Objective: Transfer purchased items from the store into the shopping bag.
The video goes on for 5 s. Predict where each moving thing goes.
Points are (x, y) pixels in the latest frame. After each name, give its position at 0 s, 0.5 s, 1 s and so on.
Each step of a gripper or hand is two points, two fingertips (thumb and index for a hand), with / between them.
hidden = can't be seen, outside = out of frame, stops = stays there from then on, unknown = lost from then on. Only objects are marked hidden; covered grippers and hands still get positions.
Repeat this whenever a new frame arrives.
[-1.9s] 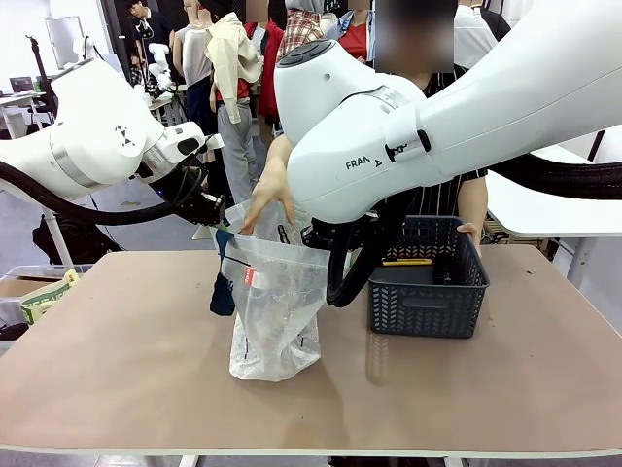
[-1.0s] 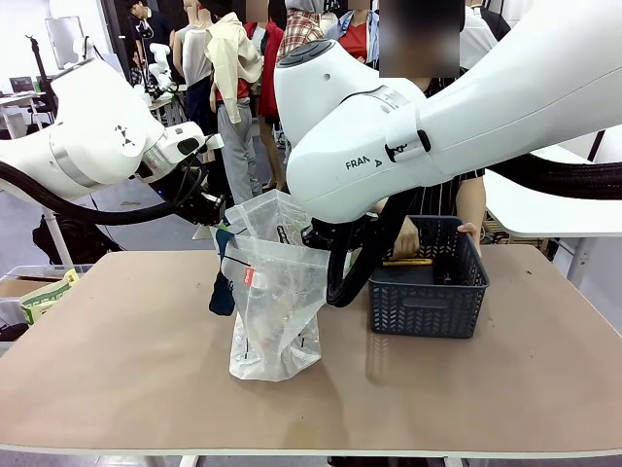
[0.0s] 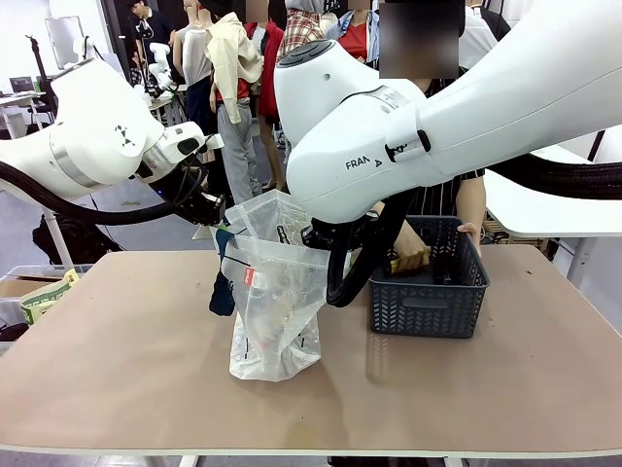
dark gray plastic basket: (427, 278) (427, 278) (427, 278) (427, 278) (427, 278) (427, 278) (427, 278) (427, 278) (432, 272) (458, 243) (506, 198)
yellow utility knife: (407, 260) (424, 250) hidden hidden hidden (252, 193) (265, 236) hidden hidden hidden hidden
small black item: (444, 270) (444, 270) hidden hidden hidden (261, 209) (268, 253) hidden hidden hidden hidden
hand on the left: (427, 262)/(403, 269) (442, 262)/(448, 270) (415, 242)/(403, 248) (363, 213)/(349, 218) (313, 190)/(294, 196) (278, 197)/(249, 208) (294, 230)/(256, 242) (275, 201)/(260, 211) outside (407, 199)/(404, 208) (469, 181)/(479, 192)
hand on the right: (458, 229)/(480, 256) (458, 229)/(480, 256) (458, 229)/(480, 256) (458, 229)/(480, 256) (458, 229)/(480, 256) (458, 229)/(480, 256) (458, 229)/(480, 256) (458, 229)/(480, 256) (455, 220)/(475, 242) (452, 208)/(468, 222) outside
robot's left gripper: (224, 235)/(223, 235) (224, 235)/(223, 235) (224, 235)/(223, 235) (224, 235)/(223, 235) (224, 235)/(223, 235) (224, 235)/(223, 235) (224, 235)/(223, 235) (224, 235)/(223, 235) (224, 235)/(223, 235) (235, 232)/(227, 233) (259, 233)/(240, 237)
robot's right gripper: (348, 264)/(347, 264) (348, 264)/(347, 264) (348, 264)/(347, 264) (348, 264)/(347, 264) (348, 264)/(347, 264) (348, 264)/(347, 264) (348, 264)/(347, 264) (348, 264)/(347, 264) (348, 264)/(347, 264) (343, 265)/(341, 265) (322, 261)/(320, 261)

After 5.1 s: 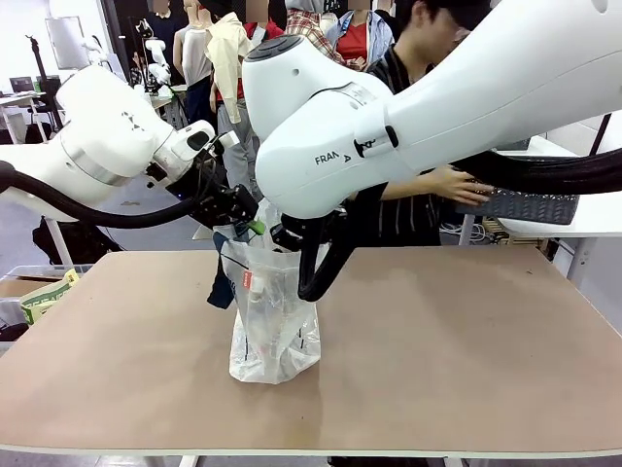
dark gray plastic basket: (515, 189) (542, 169) (551, 173) (555, 178) stops
hand on the left: (481, 177)/(494, 189) (504, 149)/(535, 157) (511, 145)/(532, 157) (509, 147)/(532, 167) (508, 149)/(536, 172) (508, 149)/(536, 172) (508, 149)/(536, 172) (508, 149)/(536, 172) (510, 149)/(537, 173) (507, 145)/(533, 157) (502, 137)/(519, 140)
robot's left gripper: (263, 232)/(245, 238) (271, 219)/(257, 229) (276, 223)/(264, 235) (269, 225)/(259, 237) (274, 222)/(264, 234) (279, 224)/(270, 236) (290, 222)/(281, 235) (293, 225)/(286, 235) (290, 229)/(289, 230) stops
robot's right gripper: (318, 260)/(317, 260) (307, 261)/(306, 261) (293, 258)/(292, 258) (282, 257)/(281, 257) (271, 260)/(270, 261) (271, 259)/(270, 260) (265, 264)/(264, 264) (267, 264)/(266, 264) stops

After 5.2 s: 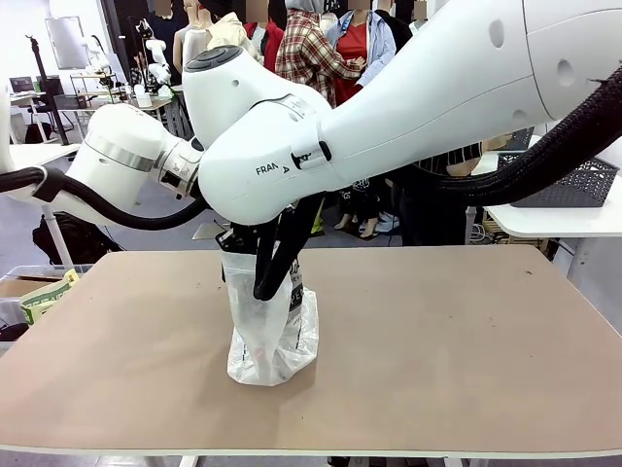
translucent white shopping bag: (268, 304) (267, 304) (266, 303) (266, 301) (265, 299) (268, 298) (273, 297) (271, 295) (240, 275) (188, 256) (125, 242)
robot's left gripper: (289, 228)/(289, 229) (288, 228)/(288, 228) (288, 227)/(288, 227) (287, 226)/(287, 226) (283, 223)/(283, 223) (281, 222)/(281, 223) (282, 223)/(282, 223) (272, 216)/(272, 217) (246, 197)/(246, 197) (181, 164)/(181, 164) (114, 151)/(114, 151)
robot's right gripper: (275, 258)/(258, 266) (287, 248)/(248, 268) (291, 243)/(247, 264) (299, 236)/(253, 255) (319, 238)/(272, 254) (343, 233)/(294, 243) (348, 215)/(298, 208) (398, 225)/(348, 216) (502, 243)/(444, 235) (539, 277)/(477, 268) (537, 277)/(475, 267)

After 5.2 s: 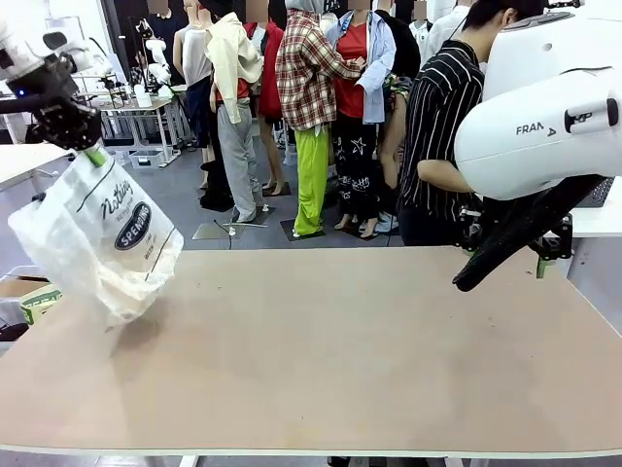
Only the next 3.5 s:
translucent white shopping bag: (100, 236) (94, 253) (77, 253) (94, 261) stops
robot's left gripper: (101, 161)/(100, 161) (86, 185)/(85, 185) (69, 178)/(68, 178) (80, 179)/(62, 180) (105, 143)/(68, 147) (179, 167)/(138, 173) (223, 220)/(183, 222) (234, 234)/(195, 238)

